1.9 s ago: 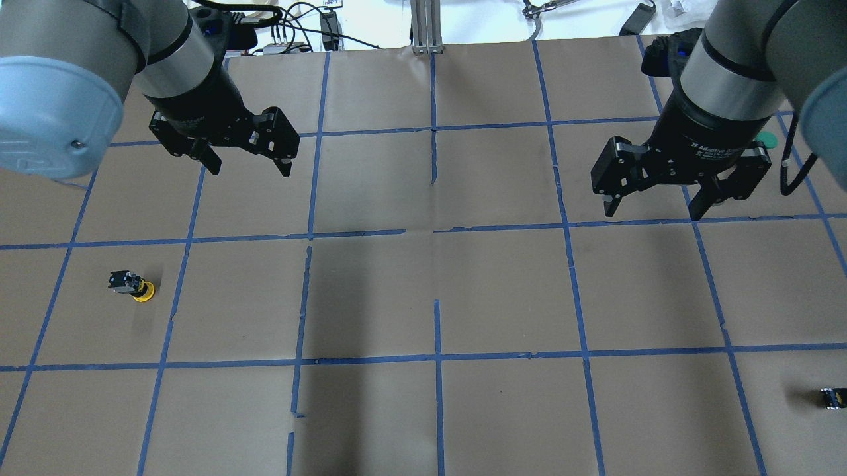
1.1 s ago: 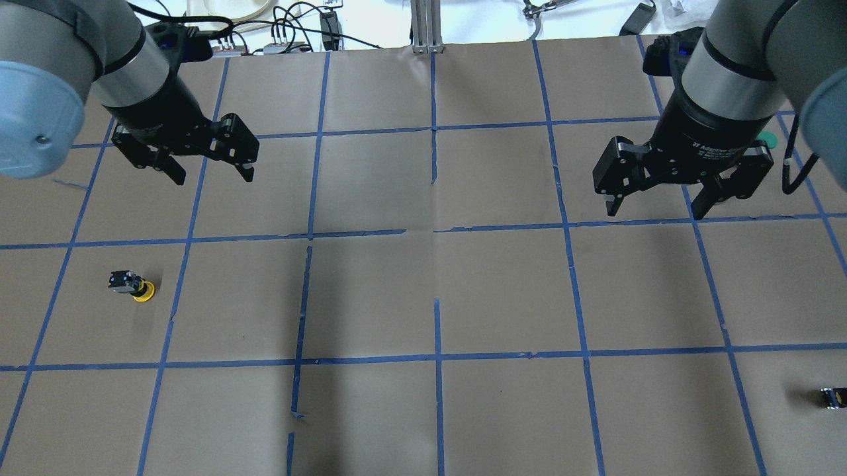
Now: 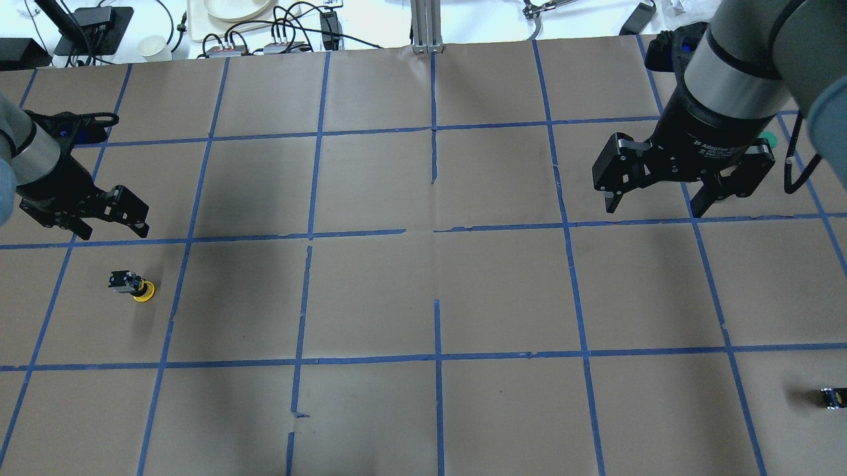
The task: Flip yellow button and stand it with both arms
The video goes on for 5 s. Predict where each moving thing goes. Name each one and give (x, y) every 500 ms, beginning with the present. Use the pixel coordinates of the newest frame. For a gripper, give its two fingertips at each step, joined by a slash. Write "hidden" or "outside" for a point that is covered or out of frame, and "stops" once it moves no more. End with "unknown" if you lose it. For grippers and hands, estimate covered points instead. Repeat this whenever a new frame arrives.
yellow push button: (131, 286) (131, 286) (131, 286) (131, 286) (135, 278) (197, 259) (319, 213) (418, 169) (457, 155) (480, 151) (503, 147)
robot's left gripper: (90, 236)/(143, 234) (84, 262)/(133, 264) (96, 271)/(143, 273) (112, 277)/(135, 278) (114, 272)/(133, 273) (174, 250)/(190, 249) (288, 212)/(297, 205) (392, 170)/(397, 160) (452, 149)/(455, 139) (469, 151)/(473, 142) (473, 147)/(477, 141)
robot's right gripper: (612, 206)/(690, 211) (612, 206)/(690, 211) (613, 214)/(692, 219) (616, 230)/(698, 241) (604, 231)/(682, 266) (584, 222)/(653, 268) (563, 177)/(612, 233) (530, 134)/(562, 201) (520, 112)/(546, 179) (518, 102)/(543, 170) (519, 101)/(543, 169)

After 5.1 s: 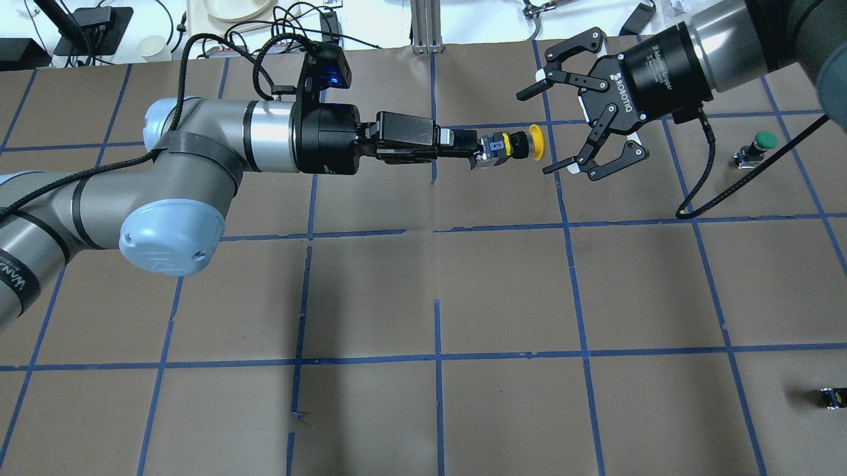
yellow push button: (510, 145) (511, 144) (512, 142) (512, 141) (512, 141) (512, 141) (512, 141) (514, 142) (551, 143) (627, 182) (697, 200)
robot's left gripper: (475, 148)/(479, 141) (479, 147)/(483, 140) (479, 145)/(483, 138) (479, 145)/(483, 137) (479, 145)/(483, 136) (479, 144)/(483, 136) (479, 144)/(483, 136) (465, 143)/(476, 119) (430, 119)/(462, 98) (383, 128)/(432, 120) (306, 116)/(364, 115)
robot's right gripper: (520, 101)/(543, 168) (516, 99)/(536, 162) (516, 107)/(535, 166) (524, 116)/(548, 182) (521, 116)/(545, 180) (518, 126)/(531, 165) (518, 130)/(529, 162) (519, 130)/(530, 162) (557, 129)/(569, 159) (627, 168)/(647, 189) (696, 184)/(719, 199)

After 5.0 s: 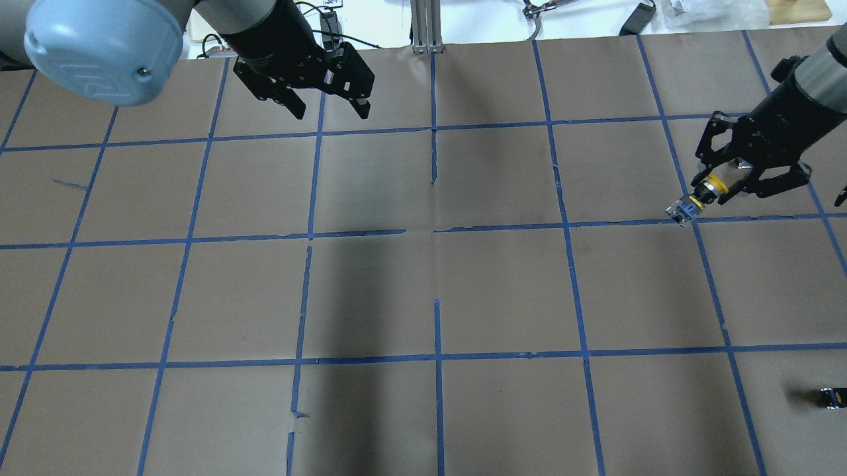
yellow push button: (697, 200) (741, 213) (770, 228) (784, 239) (794, 246) hidden hidden hidden hidden hidden hidden
robot's left gripper: (306, 116)/(364, 115) (252, 135)/(314, 138) (230, 149)/(295, 150) (209, 178)/(276, 177) (199, 174)/(265, 171) (194, 174)/(260, 170) (193, 175)/(259, 170) stops
robot's right gripper: (696, 184)/(719, 199) (745, 198)/(769, 211) (774, 211)/(798, 224) (793, 220)/(815, 234) (809, 227)/(829, 243) (814, 236)/(832, 253) (818, 238)/(836, 254) (815, 236)/(833, 253) (810, 239)/(827, 256) stops

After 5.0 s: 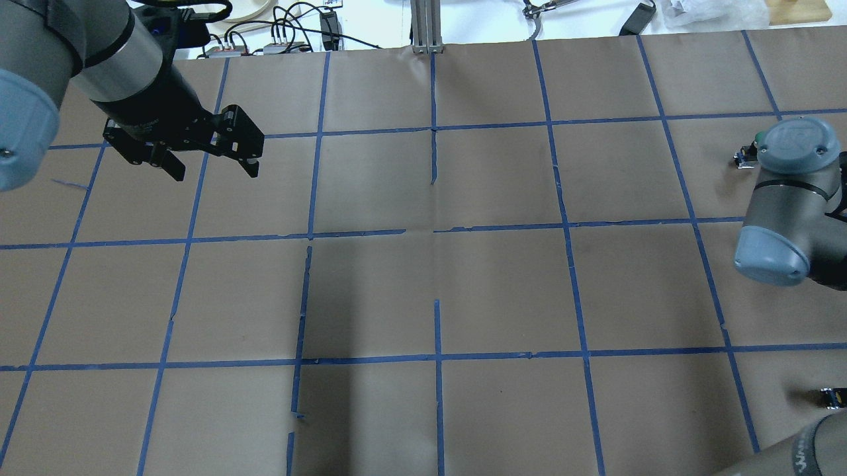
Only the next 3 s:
robot's right gripper: (807, 239)/(830, 261) (812, 216)/outside (796, 206)/outside (744, 189)/(808, 219) (658, 193)/(729, 214) (606, 189)/(683, 205) (603, 186)/(681, 201)

